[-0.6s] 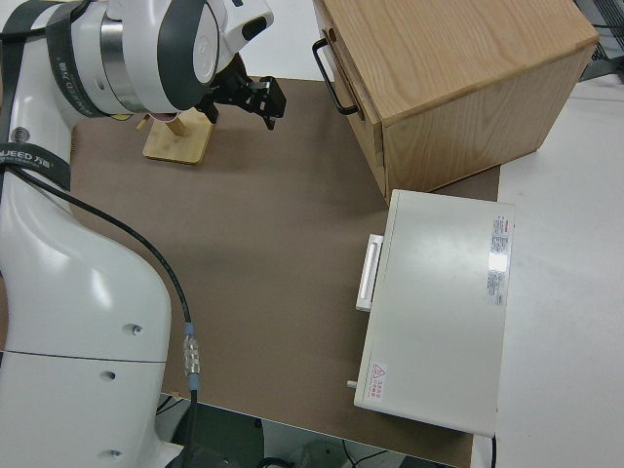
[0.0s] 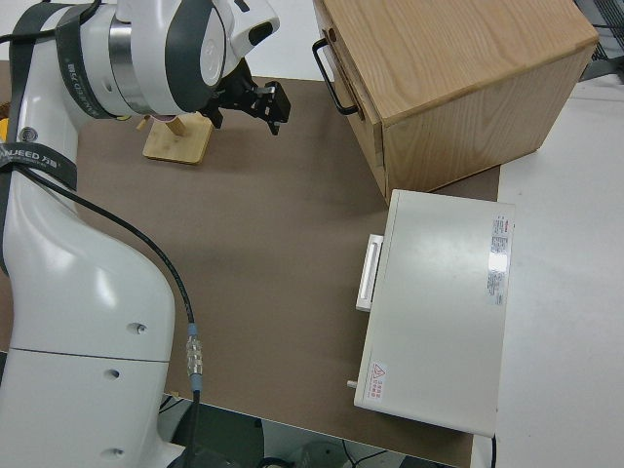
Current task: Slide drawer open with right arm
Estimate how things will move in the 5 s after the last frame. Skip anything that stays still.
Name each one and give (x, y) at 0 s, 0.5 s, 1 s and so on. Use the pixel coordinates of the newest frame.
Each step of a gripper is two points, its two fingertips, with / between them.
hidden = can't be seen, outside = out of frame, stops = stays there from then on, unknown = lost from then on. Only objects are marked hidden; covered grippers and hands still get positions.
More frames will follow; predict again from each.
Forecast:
wooden drawer with black handle: (411, 62) (411, 62) (411, 62) (411, 62) (411, 62) (411, 62) (411, 62) (411, 62) (411, 62) (410, 63) (380, 74)
black robot gripper: (275, 134)/(218, 127) (279, 130)/(224, 128) (282, 123)/(230, 128) (280, 92)/(241, 114) (280, 64)/(255, 101) (295, 58)/(284, 97) (311, 51)/(313, 93) (319, 58)/(321, 88) (328, 65)/(330, 83) (333, 72)/(335, 80) (303, 83)/(304, 91)

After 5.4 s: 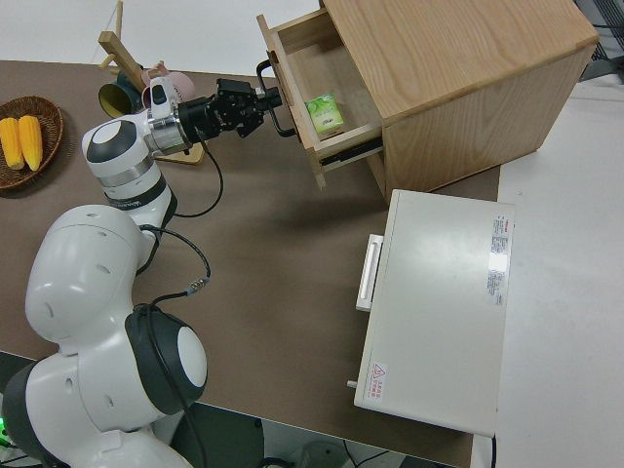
wooden drawer with black handle: (357, 83) (322, 96) (300, 104) (293, 108) stops
small green box: (325, 115) (286, 131) (263, 140) (255, 144) stops
black robot gripper: (278, 93)/(280, 100) (240, 108)/(242, 116) (216, 117)/(218, 125) (201, 116)/(207, 129) (186, 107)/(201, 132) (170, 107)/(188, 139) (152, 125)/(162, 154) (142, 138)/(138, 162) (152, 141)/(122, 154) (196, 132)/(152, 133) (240, 123)/(181, 112)

